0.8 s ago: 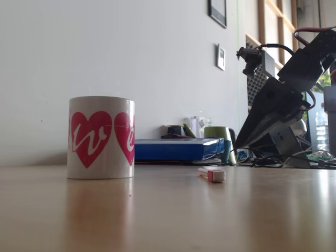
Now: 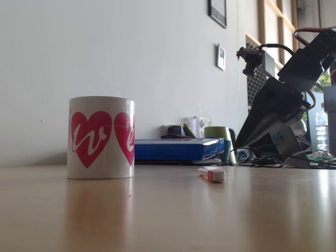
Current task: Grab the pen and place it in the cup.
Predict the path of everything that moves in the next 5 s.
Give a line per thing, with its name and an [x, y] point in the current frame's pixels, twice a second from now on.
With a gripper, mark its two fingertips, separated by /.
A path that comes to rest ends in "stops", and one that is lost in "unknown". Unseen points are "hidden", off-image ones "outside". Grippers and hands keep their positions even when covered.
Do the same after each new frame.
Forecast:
white marker pen with red cap: [211, 174] [211, 174] [211, 174] [211, 174] [211, 174] [211, 174] [211, 174] [211, 174] [211, 174] [214, 171] [217, 168]
gripper: [232, 141]/[231, 141] [232, 141]/[231, 141] [231, 141]/[231, 141] [216, 141]/[214, 143] [222, 136]/[239, 144] [211, 129]/[243, 127] [204, 131]/[238, 130] [193, 171]/[226, 174] [194, 182]/[224, 185] [195, 181]/[201, 182] [194, 177]/[199, 178]

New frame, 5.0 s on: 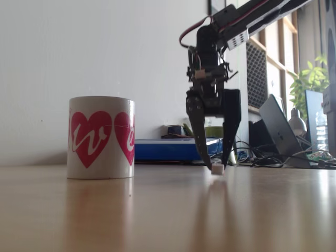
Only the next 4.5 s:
white marker pen with red cap: [217, 168] [202, 110] [179, 78] [153, 52] [127, 26] [117, 29] [110, 48] [105, 76] [101, 113] [98, 133]
gripper: [194, 177]/[199, 178] [185, 122]/[189, 123] [167, 59]/[168, 61] [153, 32]/[151, 31] [133, 38]/[131, 37] [120, 41]/[117, 39] [118, 52]/[115, 50] [111, 86]/[108, 85] [111, 92]/[108, 91] [110, 92]/[101, 88]

